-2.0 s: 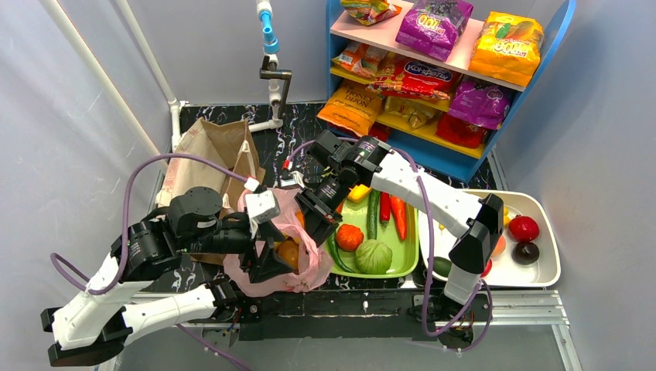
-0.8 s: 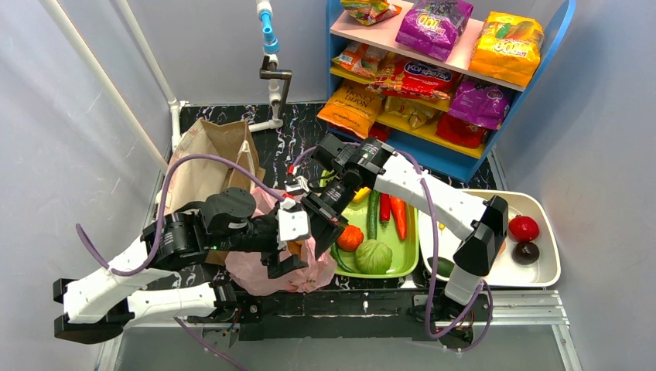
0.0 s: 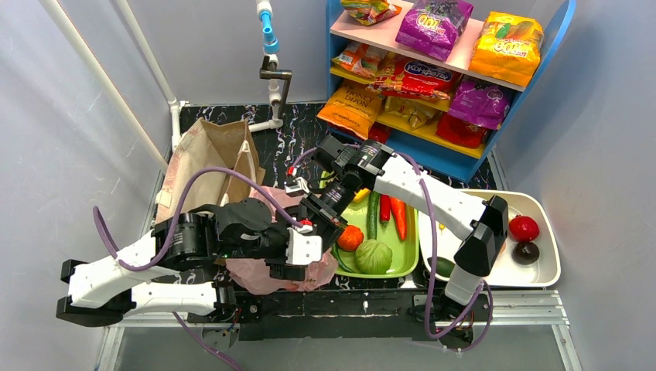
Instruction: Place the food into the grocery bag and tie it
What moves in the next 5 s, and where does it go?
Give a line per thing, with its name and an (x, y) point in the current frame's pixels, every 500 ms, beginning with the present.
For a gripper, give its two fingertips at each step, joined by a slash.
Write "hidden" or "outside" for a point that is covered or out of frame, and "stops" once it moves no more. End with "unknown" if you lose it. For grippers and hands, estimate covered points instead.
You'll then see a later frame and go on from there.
pink plastic bag: (282, 244) (282, 243) (282, 244) (283, 245) (285, 245) (286, 246) (285, 248) (281, 255) (278, 259) (274, 261) (270, 261)
robot's left gripper: (311, 227)/(310, 262) (310, 221)/(311, 254) (311, 223)/(314, 241) (314, 232)/(314, 232) (313, 235)/(313, 235) (315, 238)/(315, 238) (315, 238)/(315, 238) (314, 235)/(314, 235) (308, 224)/(308, 224) (302, 218)/(302, 218) (295, 210)/(295, 210)
robot's right gripper: (314, 261)/(314, 261) (314, 258)/(314, 258) (313, 256)/(313, 256) (312, 253)/(313, 253) (331, 242)/(336, 240) (320, 231)/(324, 230) (321, 257)/(322, 256) (318, 268)/(317, 264) (309, 254)/(309, 245) (294, 260)/(293, 248) (281, 248)/(283, 234)

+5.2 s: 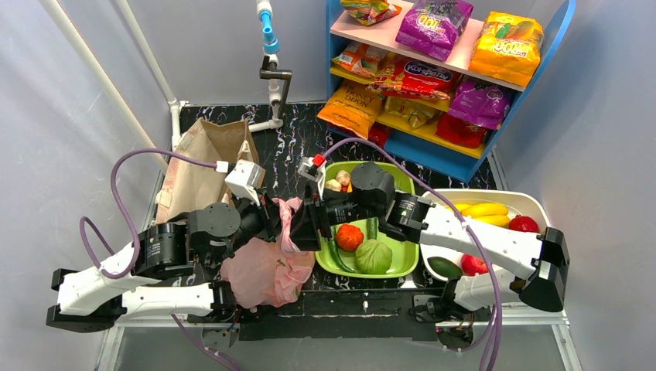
pink plastic bag: (269, 261) (269, 261) (269, 260) (271, 257) (275, 256) (281, 254) (280, 243) (280, 224) stops
robot's left gripper: (294, 209)/(294, 209) (291, 205)/(291, 205) (289, 208)/(289, 208) (287, 224)/(287, 224) (287, 234)/(287, 234) (280, 234)/(280, 234) (256, 224)/(256, 224) (246, 213)/(246, 213) (244, 221)/(263, 234) (265, 200)/(287, 226) (265, 190)/(283, 209)
robot's right gripper: (280, 249)/(282, 234) (269, 243)/(274, 233) (277, 233)/(277, 233) (293, 231)/(293, 231) (307, 220)/(307, 220) (324, 203)/(324, 203) (332, 197)/(332, 197) (330, 176)/(330, 176) (334, 175)/(334, 175) (323, 186)/(323, 186) (326, 188)/(326, 188)

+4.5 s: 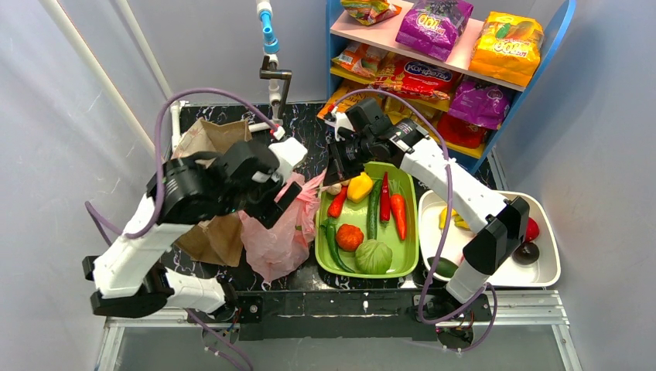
pink plastic bag: (279, 226) (279, 227) (279, 228) (279, 228) (279, 227) (281, 226) (284, 223) (282, 219) (281, 211) (282, 201) (283, 203)
robot's left gripper: (261, 188)/(281, 209) (266, 197)/(281, 212) (255, 204)/(268, 217) (259, 202)/(266, 208) (265, 204)/(265, 204) (259, 214)/(259, 214) (248, 225)/(248, 225) (236, 224)/(236, 224) (239, 211)/(239, 211) (243, 208)/(243, 208) (249, 218)/(249, 218)
robot's right gripper: (324, 184)/(324, 184) (328, 191)/(328, 191) (327, 191)/(327, 191) (328, 194)/(328, 194) (328, 194)/(328, 194) (336, 186)/(336, 186) (336, 179)/(336, 179) (336, 183)/(336, 183) (331, 160)/(331, 160) (324, 146)/(324, 146) (325, 153)/(325, 153)

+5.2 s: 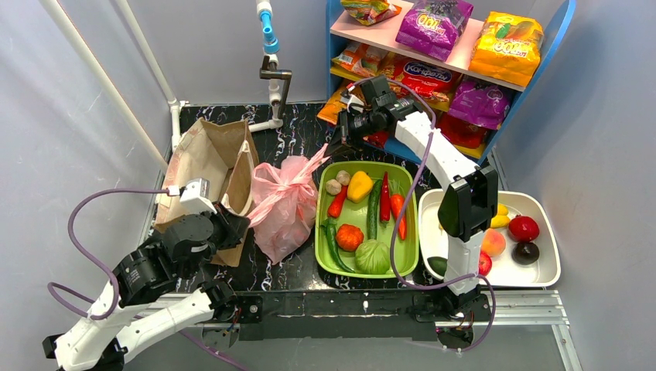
robot's left gripper: (248, 218)/(248, 218) (231, 221)/(245, 219) (219, 203)/(254, 205) (235, 197)/(270, 205) (257, 194)/(290, 205) (261, 189)/(294, 201) (268, 171)/(301, 185) (273, 158)/(304, 174) (273, 160)/(301, 178) (277, 163)/(305, 181) (305, 128)/(336, 137)
robot's right gripper: (325, 154)/(325, 154) (326, 152)/(337, 156) (330, 129)/(342, 138) (348, 44)/(339, 74) outside/(386, 4) outside outside (403, 33)/(383, 64) (395, 73)/(388, 101) (397, 93)/(404, 117) (426, 98)/(450, 118)

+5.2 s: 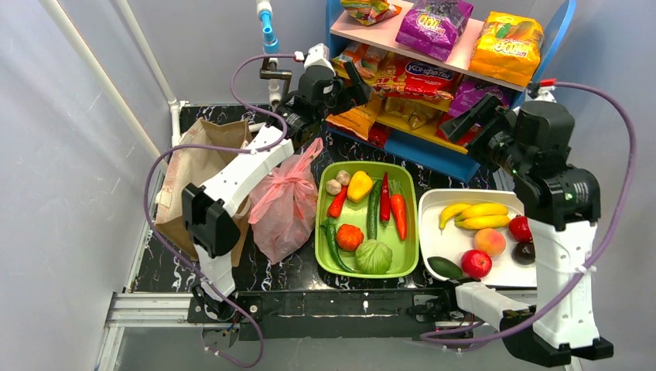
red candy packet: (416, 78) (416, 78) (416, 78) (417, 78) (417, 79) (414, 82) (411, 87) (406, 95) (354, 146) (303, 130) (261, 121)
robot's left gripper: (341, 97)/(369, 87) (364, 85)/(383, 65) (372, 88)/(387, 67) (383, 84)/(388, 78) (385, 83)/(386, 82) (375, 86)/(375, 85) (377, 93)/(377, 92) (370, 100)/(370, 99) (344, 113)/(344, 113) (268, 85)/(268, 85) (221, 94)/(221, 94)
robot's right gripper: (444, 125)/(469, 145) (463, 143)/(491, 164) (467, 148)/(496, 169) (466, 149)/(495, 170) (466, 151)/(494, 172) (461, 153)/(490, 173) (460, 152)/(488, 173) (459, 153)/(486, 173) (454, 156)/(482, 175) (441, 156)/(467, 174) (429, 153)/(454, 169)

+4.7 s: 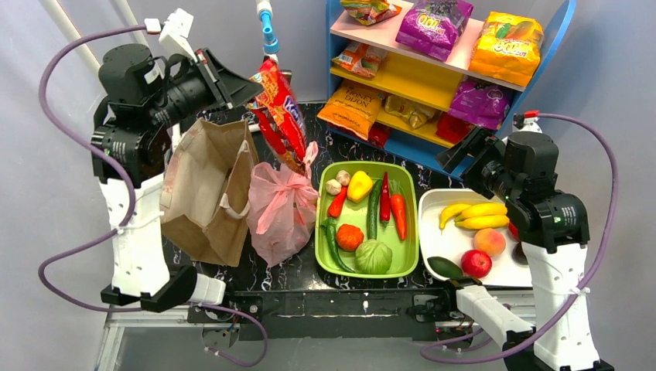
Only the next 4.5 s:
red candy packet: (281, 116) (246, 125) (223, 137) (224, 157) (228, 174) stops
robot's left gripper: (261, 86)/(261, 86) (211, 94)/(211, 94) (188, 95)/(188, 95) (189, 117)/(189, 117) (208, 139)/(208, 139) (209, 128)/(222, 125) (182, 111)/(219, 101) (188, 118)/(223, 108) (238, 114)/(264, 106) (303, 110)/(323, 100)
robot's right gripper: (439, 155)/(464, 173) (428, 153)/(452, 169) (422, 153)/(446, 168) (421, 156)/(445, 171) (420, 158)/(444, 173) (420, 159)/(443, 174) (419, 157)/(442, 172) (415, 154)/(438, 169) (418, 152)/(441, 166) (442, 173)/(468, 188)

